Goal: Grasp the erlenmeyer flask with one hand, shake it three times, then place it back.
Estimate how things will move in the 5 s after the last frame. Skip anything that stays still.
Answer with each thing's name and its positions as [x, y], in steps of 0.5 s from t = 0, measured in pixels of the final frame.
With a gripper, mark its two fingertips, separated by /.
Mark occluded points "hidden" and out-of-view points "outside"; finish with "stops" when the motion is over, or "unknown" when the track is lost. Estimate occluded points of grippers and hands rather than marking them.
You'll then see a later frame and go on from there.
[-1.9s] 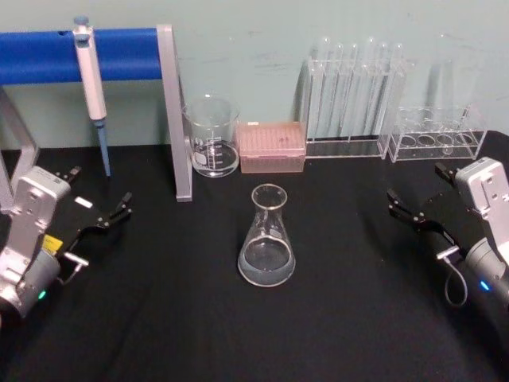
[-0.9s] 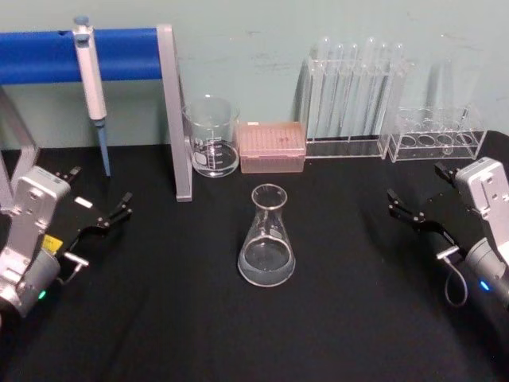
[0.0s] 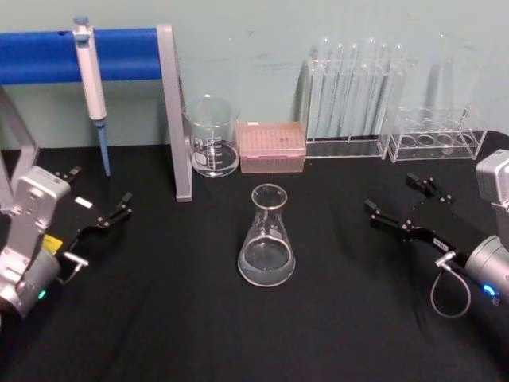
glass erlenmeyer flask: [267, 239] [267, 239] [267, 239] [267, 239] [267, 239] [267, 239] [267, 239] [267, 239] [268, 238] [270, 235] [277, 203]
robot's right gripper: [371, 206]/[411, 181] [349, 223]/[385, 195] [316, 239]/[349, 206] [284, 241]/[314, 206] [261, 229]/[291, 193] [248, 223]/[278, 189] [244, 222]/[274, 188] [245, 220]/[272, 189] [252, 212]/[266, 195] [254, 207]/[268, 192] [262, 171]/[278, 156]

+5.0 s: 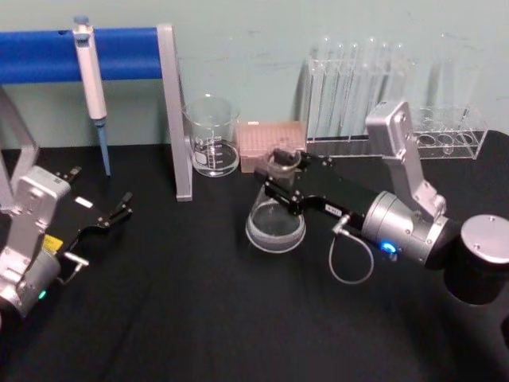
glass erlenmeyer flask: [277, 203] [280, 196] [283, 189] [281, 191] [256, 216] [232, 250] [219, 273] [228, 249] [263, 215] [304, 182] [329, 163]
robot's right gripper: [262, 171]/[278, 156] [270, 152]/[287, 137] [274, 152]/[291, 136] [270, 154]/[287, 139] [245, 176]/[260, 158] [210, 223]/[221, 201] [194, 250]/[204, 224] [204, 225]/[215, 202] [246, 170]/[261, 152] [295, 140]/[313, 127] [331, 126]/[350, 115]

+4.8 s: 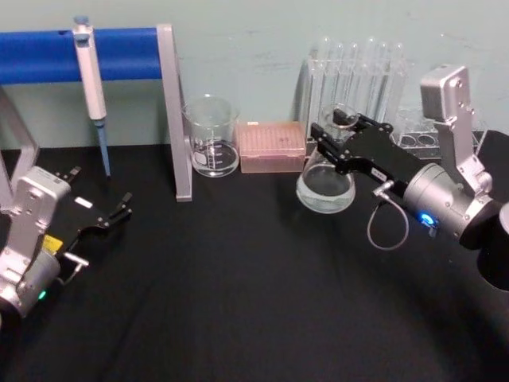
glass erlenmeyer flask: [328, 162] [329, 163] [329, 165] [297, 181] [261, 215] [234, 247] [224, 267] [229, 257] [258, 216] [301, 182] [336, 166]
robot's right gripper: [320, 129]/[339, 118] [338, 124]/[357, 114] [326, 129]/[345, 118] [283, 149]/[300, 135] [240, 184]/[254, 166] [211, 221]/[223, 199] [199, 243]/[209, 218] [201, 237]/[212, 213] [239, 184]/[254, 165] [291, 146]/[308, 132] [331, 132]/[350, 120]

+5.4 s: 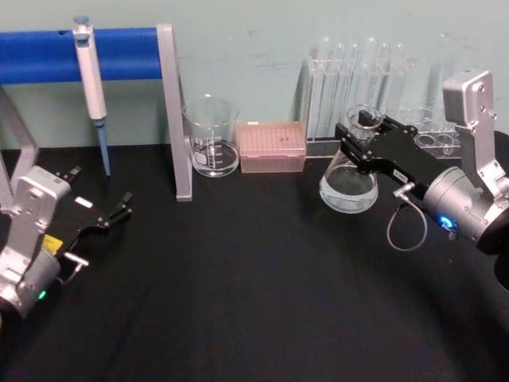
glass erlenmeyer flask: [352, 162] [342, 166] [320, 174] [297, 187] [284, 198] [283, 199] [282, 204] [280, 212] [276, 223] [271, 230] [271, 232]
robot's right gripper: [344, 130]/[363, 119] [335, 133]/[354, 122] [308, 142]/[326, 130] [282, 155]/[299, 141] [270, 166]/[286, 151] [268, 167]/[284, 152] [267, 170]/[284, 154] [265, 182]/[281, 167] [261, 192]/[276, 178] [256, 202]/[271, 188] [255, 206]/[270, 192]

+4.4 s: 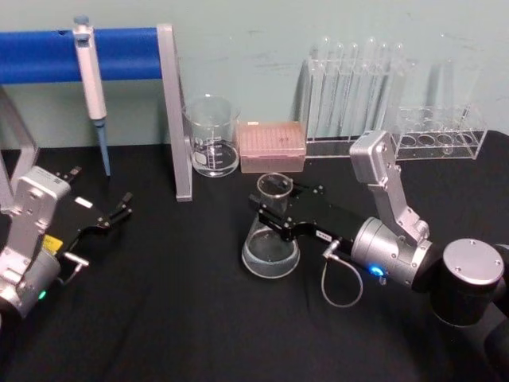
robot's right gripper: [257, 200]/[272, 185] [255, 206]/[270, 191] [255, 206]/[269, 192] [251, 211]/[274, 188] [247, 216]/[279, 184] [254, 220]/[285, 187] [280, 232]/[311, 197] [307, 215]/[339, 181] [322, 165]/[363, 140] [319, 158]/[363, 139] [313, 176]/[355, 159]

